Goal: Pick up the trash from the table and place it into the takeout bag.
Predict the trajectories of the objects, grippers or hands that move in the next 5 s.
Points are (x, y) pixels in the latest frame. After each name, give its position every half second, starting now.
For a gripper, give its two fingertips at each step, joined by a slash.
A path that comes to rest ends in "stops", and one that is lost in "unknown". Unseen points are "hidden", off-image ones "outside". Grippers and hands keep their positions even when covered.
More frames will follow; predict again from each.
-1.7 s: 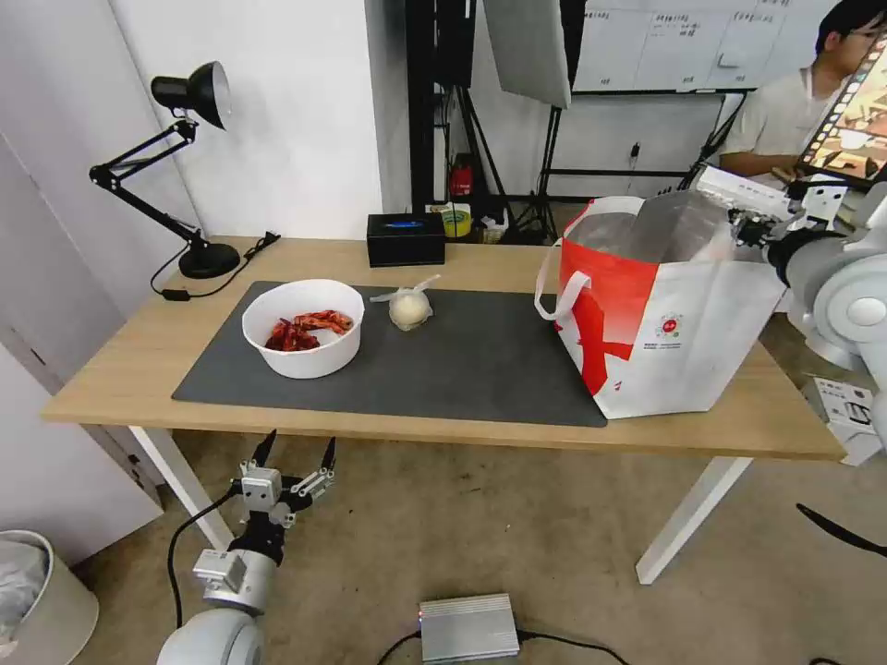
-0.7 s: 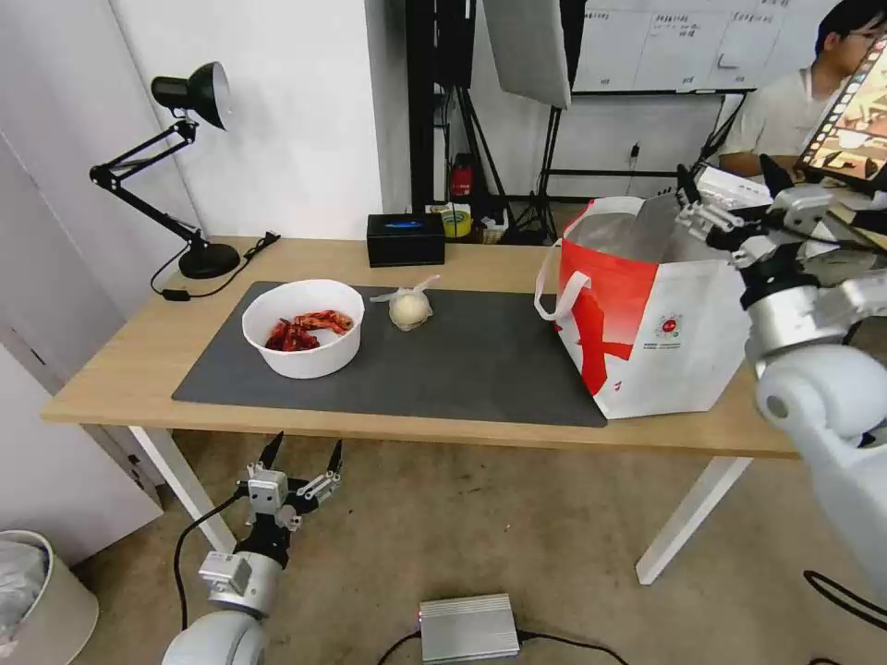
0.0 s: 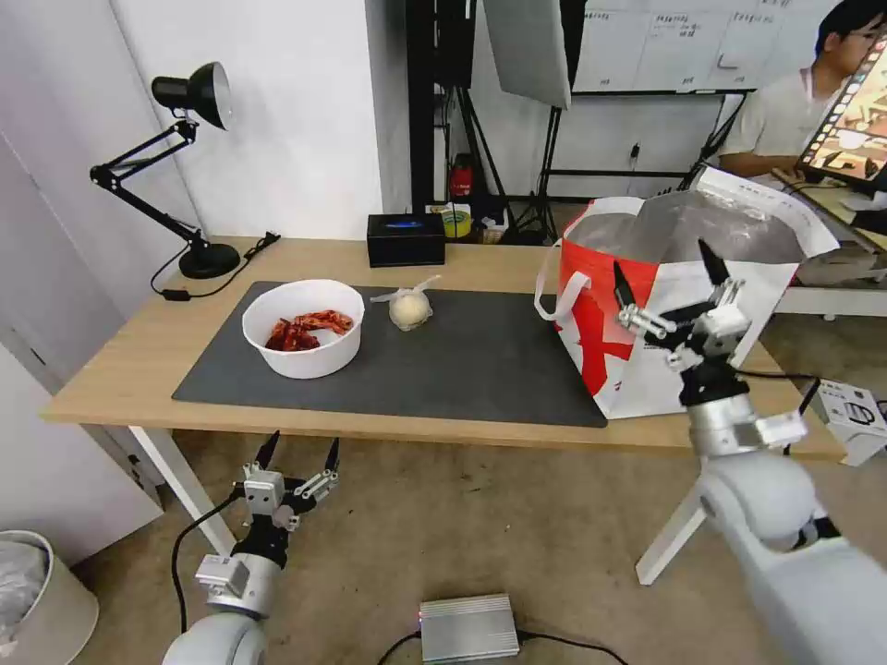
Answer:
robot's left gripper: (276, 435)/(338, 441) (274, 434)/(336, 440) (274, 439)/(336, 444) (278, 435)/(340, 441) (281, 432)/(343, 436) (277, 430)/(339, 435) (273, 433)/(336, 437) (266, 434)/(330, 437) (255, 439)/(320, 441) (244, 444)/(310, 444) (237, 443)/(303, 442)
robot's right gripper: (699, 244)/(617, 267) (689, 323)/(613, 334) (667, 388)/(597, 394) (646, 418)/(578, 420) (642, 426)/(574, 429) (638, 424)/(570, 427) (622, 359)/(556, 364) (578, 308)/(518, 317) (545, 265)/(490, 272) (503, 241)/(452, 248) (459, 251)/(411, 259)

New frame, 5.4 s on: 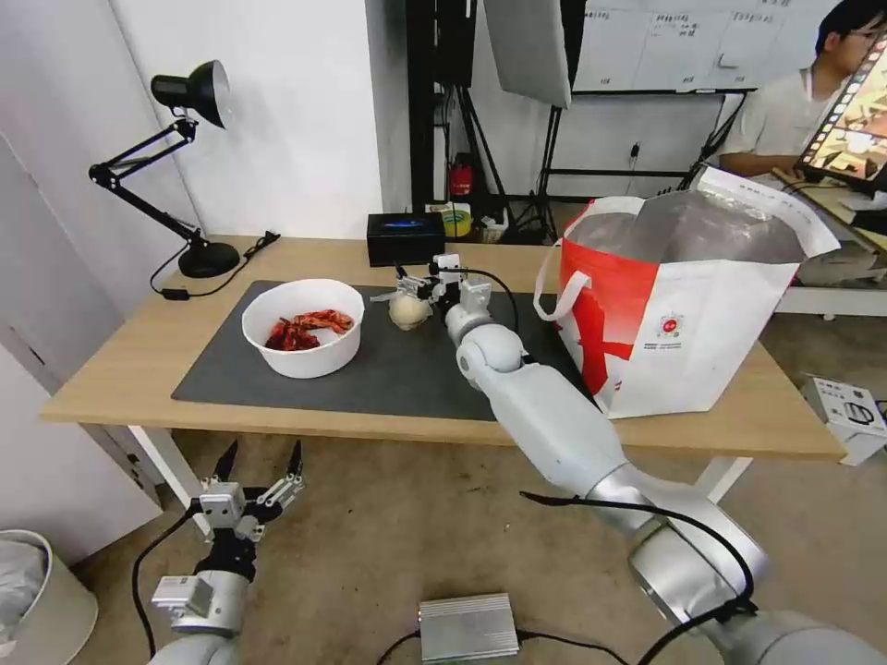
bun in knotted plastic bag: (409, 308) (409, 308) (409, 308) (411, 307) (420, 303) (430, 306) (446, 298) (451, 302) (477, 323) (509, 326) (553, 253)
robot's left gripper: (234, 445)/(299, 443) (235, 448)/(300, 446) (240, 448)/(305, 446) (242, 448)/(307, 447) (245, 450)/(309, 448) (242, 451)/(307, 448) (242, 449)/(307, 447) (246, 452)/(311, 451) (251, 455)/(315, 455) (261, 454)/(325, 456) (265, 459)/(329, 461)
robot's right gripper: (444, 259)/(398, 266) (443, 279)/(398, 286) (441, 294)/(398, 302) (443, 300)/(403, 308) (435, 306)/(417, 309) (433, 310)/(433, 310) (451, 297)/(451, 297) (457, 302)/(456, 302) (484, 331)/(483, 331) (519, 327)/(518, 327) (560, 264)/(560, 264)

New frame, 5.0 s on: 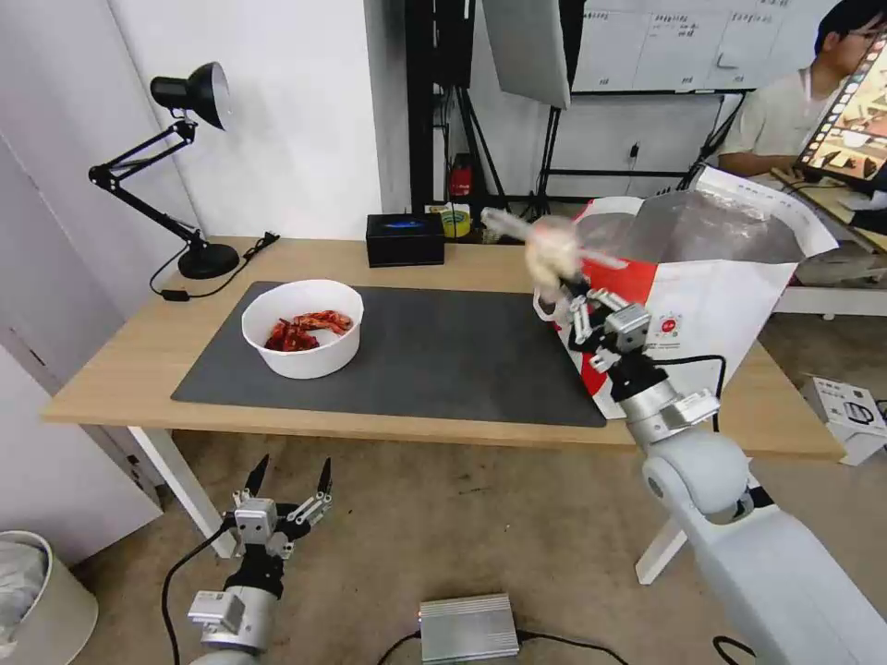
bun in knotted plastic bag: (553, 253) (624, 228) (696, 203) (753, 185) (753, 194) (753, 199) hidden hidden hidden hidden hidden
robot's right gripper: (560, 264)/(560, 264) (647, 202)/(646, 202) (754, 160)/(753, 160) (761, 195)/(761, 195) (758, 203)/(757, 203) (761, 212)/(743, 208) (781, 220)/(724, 207) (784, 191)/(713, 179) (761, 166)/(687, 168) (737, 232)/(660, 237) (713, 326)/(640, 325)

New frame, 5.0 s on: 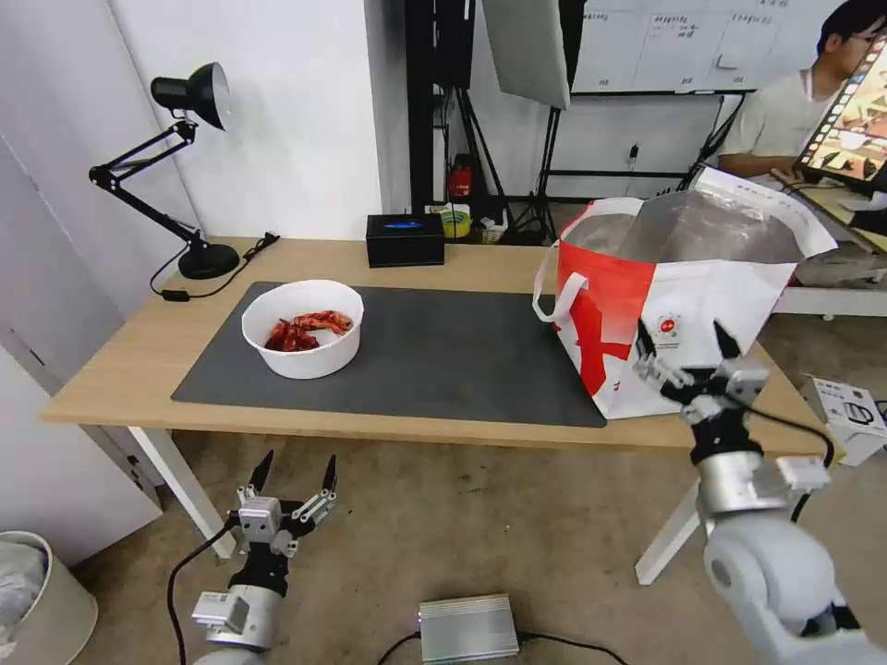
robot's left gripper: (270, 455)/(334, 458) (273, 453)/(337, 456) (271, 451)/(336, 453) (276, 433)/(340, 437) (276, 421)/(341, 426) (272, 400)/(336, 403) (268, 370)/(327, 369) (245, 318)/(304, 321) (255, 293)/(309, 298) (230, 276)/(284, 282) (227, 295)/(279, 301)
robot's right gripper: (713, 326)/(640, 325) (688, 383)/(615, 383) (656, 424)/(586, 424) (642, 438)/(573, 439) (650, 426)/(578, 426) stops

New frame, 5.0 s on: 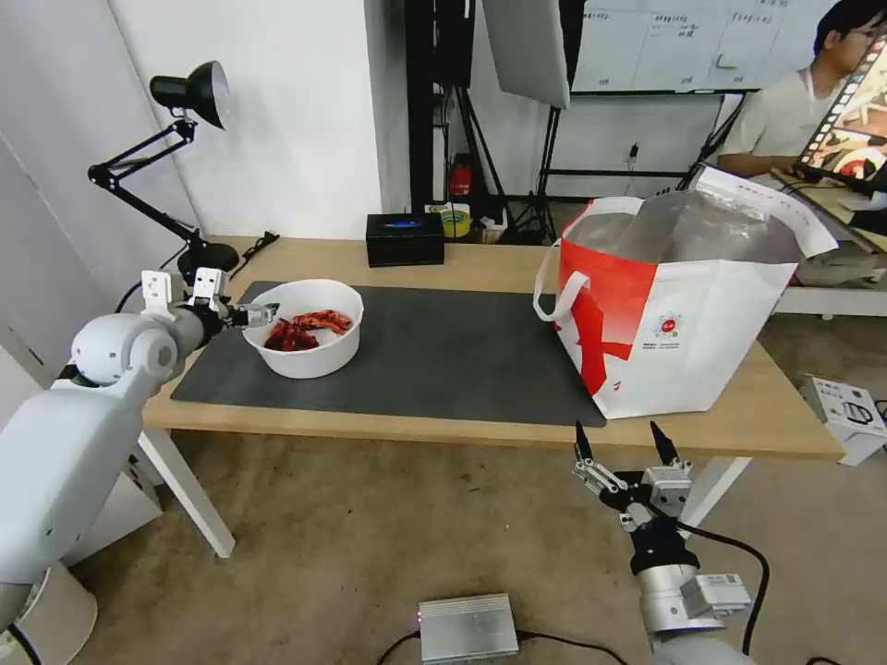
white bowl of crayfish shells: (304, 328) (304, 328) (304, 329) (306, 330) (307, 331) (318, 334) (338, 329) (363, 318) (389, 307) (439, 290) (493, 264)
robot's left gripper: (227, 295)/(279, 301) (233, 315)/(283, 318) (241, 317)/(290, 321) (253, 323)/(283, 326) (268, 323)/(272, 323) (277, 313)/(277, 313) (292, 309)/(292, 309) (299, 307)/(299, 307) (337, 273)/(337, 273) (384, 258)/(384, 258) (436, 220)/(436, 220)

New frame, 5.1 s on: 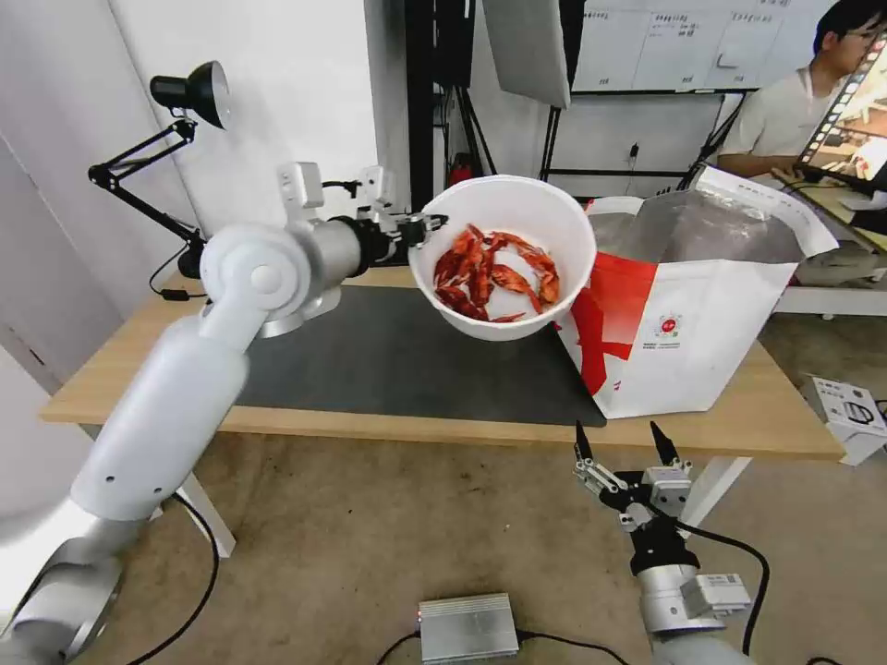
white bowl of crayfish shells: (503, 258) (551, 249) (596, 237) (636, 220) (674, 207) (694, 194) (698, 179) (686, 179) (670, 206) (652, 231) (644, 248)
robot's left gripper: (445, 216)/(445, 216) (486, 201)/(486, 201) (532, 190)/(532, 190) (561, 176)/(561, 176) (597, 161)/(597, 161) (625, 151)/(625, 151) (624, 135)/(624, 135) (611, 140)/(612, 140) (601, 168)/(601, 168) (592, 188)/(601, 187) (573, 197)/(618, 199)

